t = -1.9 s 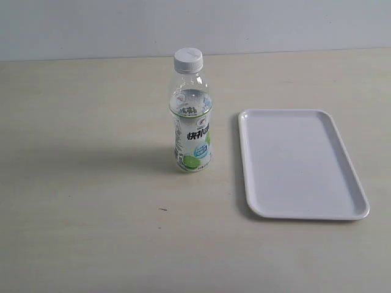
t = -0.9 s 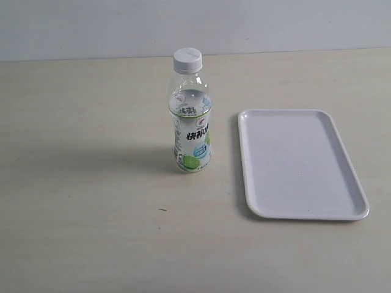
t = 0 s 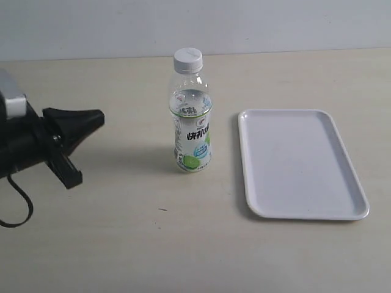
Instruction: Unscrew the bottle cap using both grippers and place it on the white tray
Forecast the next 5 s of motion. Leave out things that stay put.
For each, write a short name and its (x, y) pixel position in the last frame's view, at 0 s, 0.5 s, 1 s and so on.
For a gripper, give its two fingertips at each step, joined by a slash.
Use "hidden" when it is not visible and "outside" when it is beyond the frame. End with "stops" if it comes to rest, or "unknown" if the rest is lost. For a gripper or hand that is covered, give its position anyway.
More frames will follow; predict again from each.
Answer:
white bottle cap: (188, 60) (188, 60) (188, 60) (188, 60) (190, 62) (192, 65) (194, 67) (197, 70) (201, 73) (205, 77) (210, 74)
clear plastic bottle with lime label: (191, 116) (191, 116) (191, 116) (191, 116) (192, 118) (193, 119) (194, 120) (196, 121) (198, 122) stops
robot's left gripper: (107, 111)/(109, 113) (153, 117)/(175, 159) (185, 117)/(206, 157) (205, 113)/(228, 150) (209, 117)/(223, 139) (209, 117)/(223, 139) (211, 116)/(224, 142) (213, 117)/(225, 144) (213, 118)/(225, 145) (214, 120)/(225, 149) (213, 122)/(223, 150)
robot's right gripper: outside outside outside outside outside outside outside outside (230, 49)/(237, 47) (192, 79)/(234, 66) (190, 73)/(231, 60)

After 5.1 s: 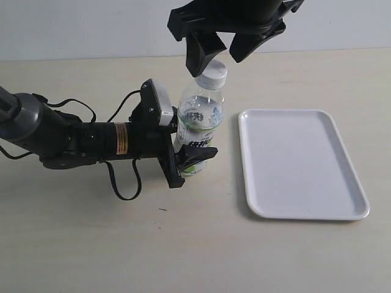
robot's right gripper: (190, 72)/(231, 60) (189, 85)/(227, 72) (195, 84)/(221, 74) (199, 87)/(218, 70) (211, 93)/(204, 66) (225, 84)/(195, 66) (229, 84)/(190, 56) (206, 91)/(212, 50) (197, 90)/(237, 72) (186, 80)/(224, 67) (189, 80)/(220, 67)

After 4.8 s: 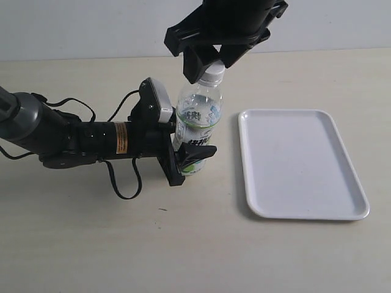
white bottle cap: (210, 70) (207, 71) (206, 72) (205, 72) (207, 71) (214, 60) (250, 37) (279, 62) (279, 106) (291, 107) (309, 104)
clear plastic bottle with lime label: (198, 120) (197, 120) (197, 120) (196, 120) (197, 121) (198, 121) (197, 119) (194, 117) (191, 114) (190, 112) (188, 110)
robot's left gripper: (212, 122)/(222, 149) (212, 122)/(222, 149) (212, 122)/(222, 149) (212, 122)/(222, 150) (212, 123)/(222, 151) (212, 122)/(222, 150) (212, 122)/(223, 148) (209, 120)/(222, 143) (207, 118)/(220, 141) (204, 115)/(219, 135) (204, 115)/(218, 136)
robot's right gripper: (188, 80)/(221, 66) (191, 83)/(221, 69) (195, 83)/(219, 71) (203, 88)/(213, 65) (217, 90)/(201, 63) (227, 76)/(198, 59) (253, 55)/(236, 27) (276, 76)/(296, 65) (264, 118)/(284, 112) (301, 120)/(322, 114) (294, 116)/(314, 111)

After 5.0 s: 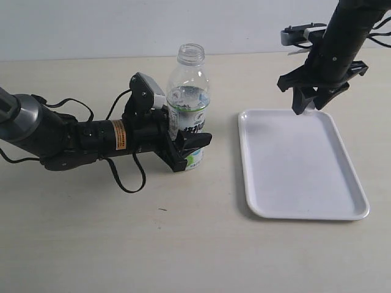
white bottle cap: (309, 104) (304, 121) (301, 128) stops
robot's left gripper: (204, 115)/(218, 136) (204, 115)/(219, 135) (204, 115)/(219, 135) (202, 114)/(218, 133) (201, 112)/(217, 130) (201, 111)/(221, 136) (158, 112)/(183, 142) (116, 117)/(117, 118) (45, 106)/(46, 106) (25, 84)/(25, 84) (14, 97)/(15, 97)
robot's right gripper: (294, 116)/(314, 111) (290, 137)/(310, 132) (286, 142)/(317, 135) (282, 75)/(318, 71) (271, 68)/(301, 68) (271, 69)/(300, 68) (269, 69)/(298, 67) (281, 94)/(281, 94) (306, 69)/(306, 69) stops

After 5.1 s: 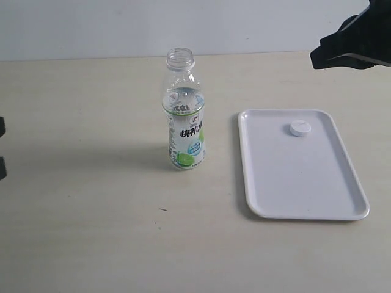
robot's left gripper: outside/(0, 111) outside outside outside stops
robot's right gripper: (309, 68)/(309, 68) (309, 68)/(309, 68) (309, 68)/(309, 68) (309, 68)/(309, 68) (309, 68)/(309, 68) (314, 52)/(314, 52) outside outside outside outside outside

